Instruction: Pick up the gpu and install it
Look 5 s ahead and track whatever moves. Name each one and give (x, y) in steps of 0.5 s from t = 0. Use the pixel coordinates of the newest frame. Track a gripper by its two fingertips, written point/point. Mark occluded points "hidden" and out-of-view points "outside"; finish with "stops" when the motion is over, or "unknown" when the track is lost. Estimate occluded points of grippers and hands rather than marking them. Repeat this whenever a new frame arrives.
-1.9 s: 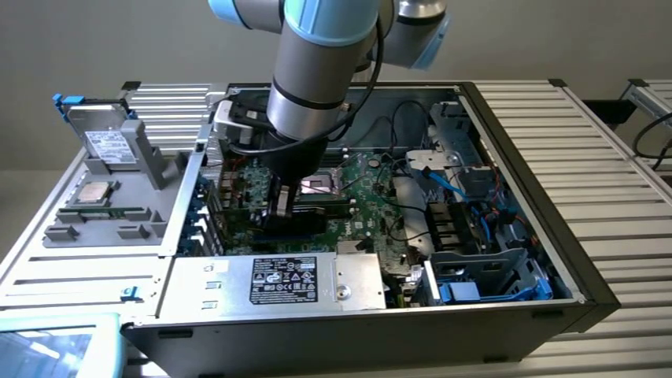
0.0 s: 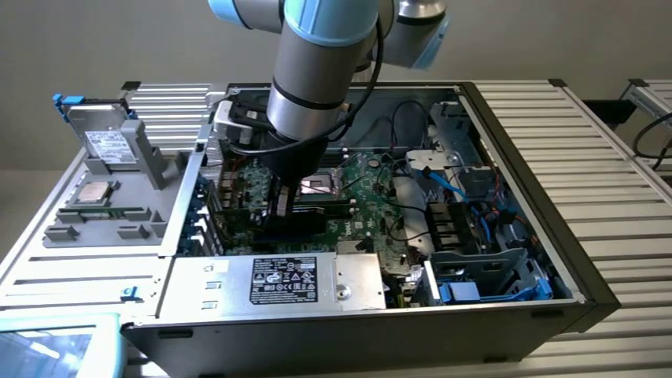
gripper: (274, 218)/(273, 228) (274, 218)/(273, 228) (274, 216)/(273, 230) (274, 213)/(272, 227) (273, 210)/(272, 224) (272, 206)/(271, 219) (272, 202)/(270, 215) stops

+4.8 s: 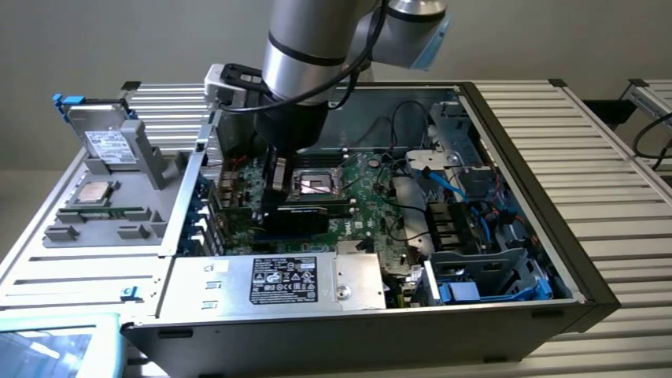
gripper: (271, 198)/(269, 211) (271, 197)/(269, 210) (271, 197)/(269, 210) (271, 198)/(269, 211) (271, 200)/(270, 213) (272, 201)/(270, 213) (276, 201)/(274, 213) (284, 201)/(282, 214) (288, 202)/(287, 215) stops

